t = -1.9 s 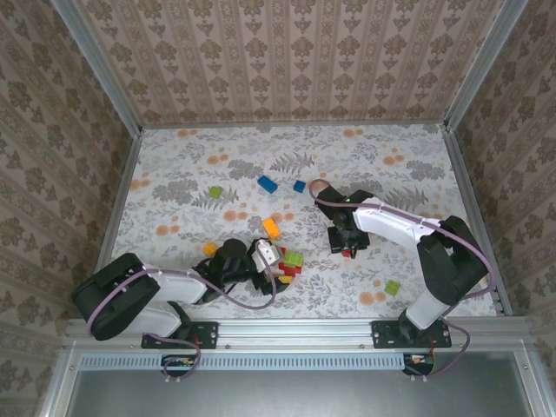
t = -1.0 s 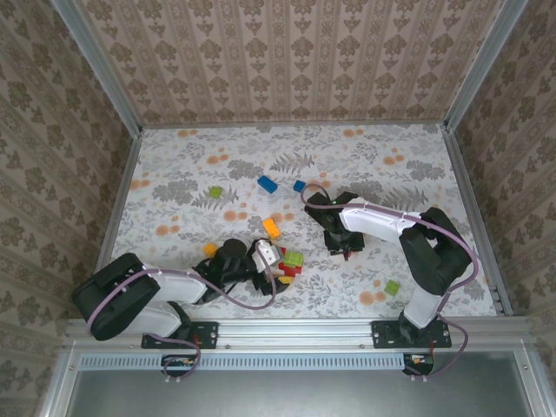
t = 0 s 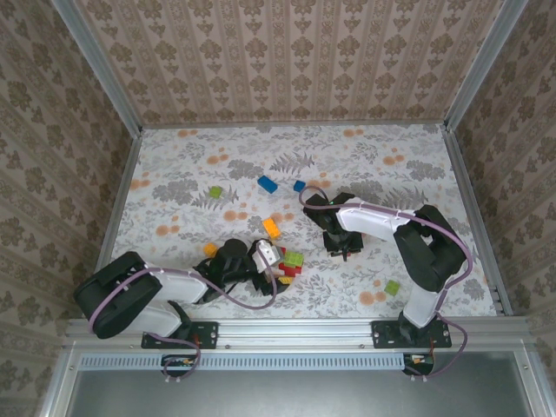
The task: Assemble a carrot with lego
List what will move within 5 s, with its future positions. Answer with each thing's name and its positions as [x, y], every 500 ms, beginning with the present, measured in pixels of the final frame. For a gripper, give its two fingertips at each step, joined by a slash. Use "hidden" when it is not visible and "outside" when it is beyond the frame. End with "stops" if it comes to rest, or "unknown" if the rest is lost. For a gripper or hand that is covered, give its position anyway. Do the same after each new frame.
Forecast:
robot's right gripper: [342, 252]/[352, 250] [339, 249]/[349, 248] [330, 255]/[338, 256] [332, 255]/[343, 258] [339, 247]/[353, 248] [343, 247]/[360, 246] [334, 251]/[352, 250] [334, 253]/[353, 251] [339, 256]/[353, 255] [343, 254]/[351, 254] [338, 256]/[345, 258]

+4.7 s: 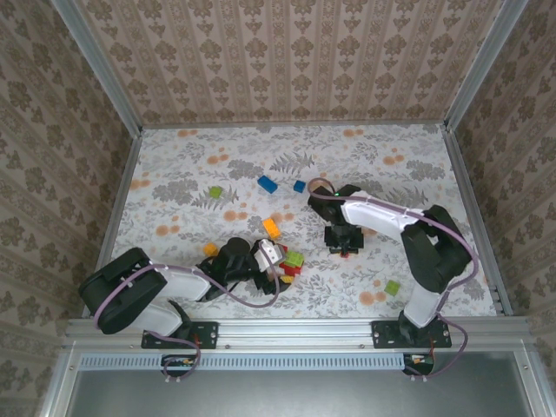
small red lego brick: [344, 253] [346, 255] [347, 256] [354, 259] [361, 260] [361, 260] [361, 260] [361, 260] [361, 260] [353, 258] [340, 254]
robot's right gripper: [342, 253]/[350, 253] [336, 256]/[343, 258] [343, 256]/[351, 259] [344, 257]/[357, 263] [356, 249]/[375, 253] [358, 256]/[377, 258] [353, 256]/[372, 257] [354, 256]/[370, 257] [357, 258]/[368, 258] [358, 258]/[366, 258] [340, 253]/[348, 255]

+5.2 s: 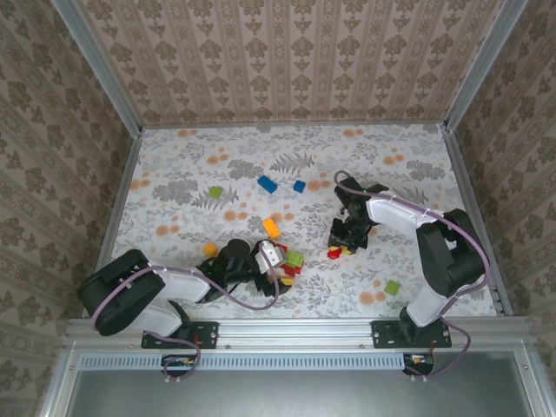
robot's right gripper: [334, 249]/[340, 252] [332, 246]/[340, 249] [337, 248]/[347, 251] [341, 250]/[357, 254] [335, 239]/[353, 241] [330, 244]/[348, 244] [331, 254]/[347, 256] [326, 250]/[342, 253] [330, 249]/[343, 251] [332, 248]/[341, 249] [332, 256]/[341, 256]

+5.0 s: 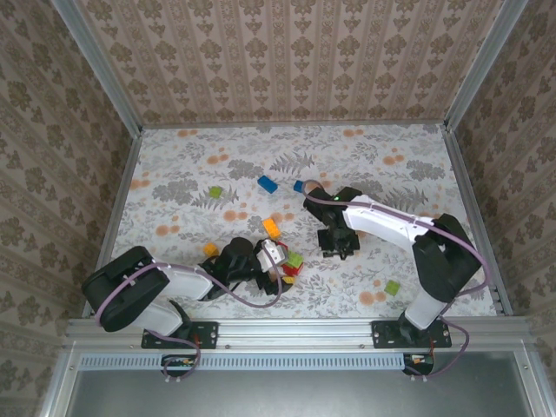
robot's left gripper: [281, 251]/[293, 278] [281, 251]/[293, 278] [282, 250]/[294, 278] [282, 250]/[294, 278] [282, 251]/[294, 278] [282, 251]/[294, 278] [282, 251]/[293, 278] [283, 247]/[295, 276] [279, 245]/[292, 273] [273, 247]/[286, 275] [272, 241]/[286, 268]
robot's right gripper: [332, 255]/[341, 255] [335, 285]/[345, 283] [336, 282]/[350, 280] [331, 278]/[347, 276] stops

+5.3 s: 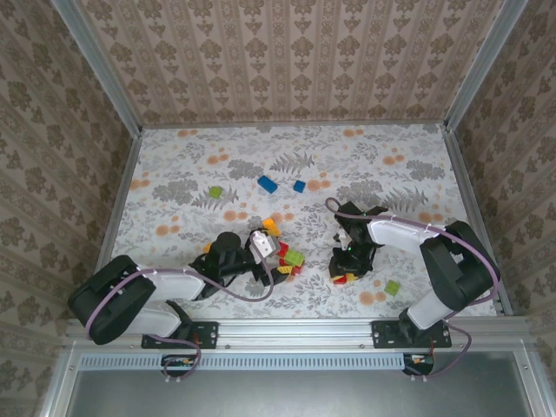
small red lego brick: [340, 278] [339, 278] [338, 278] [338, 278] [337, 278] [332, 269] [326, 258] [317, 255] [310, 254] [308, 256] [307, 258]
robot's left gripper: [277, 238]/[290, 266] [283, 239]/[293, 267] [286, 247]/[292, 268] [289, 245]/[295, 268] [294, 250]/[298, 267] [296, 256]/[297, 268] stops
robot's right gripper: [334, 279]/[343, 279] [334, 279]/[342, 280] [333, 279]/[342, 280] [333, 279]/[341, 280] [332, 279]/[341, 280] [328, 274]/[336, 274] [322, 262]/[331, 262] [312, 253]/[321, 253] [305, 255]/[314, 255] [301, 256]/[311, 256] [301, 260]/[311, 260]

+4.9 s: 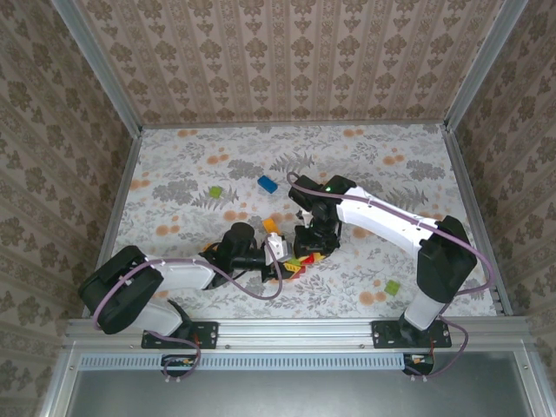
robot's right gripper: [302, 260]/[311, 260] [301, 259]/[310, 259] [302, 259]/[311, 258] [302, 259]/[311, 258] [300, 260]/[313, 258] [297, 259]/[315, 256] [299, 248]/[318, 247] [304, 254]/[321, 253] [303, 253]/[321, 252] [307, 239]/[326, 238] [318, 234]/[337, 234]

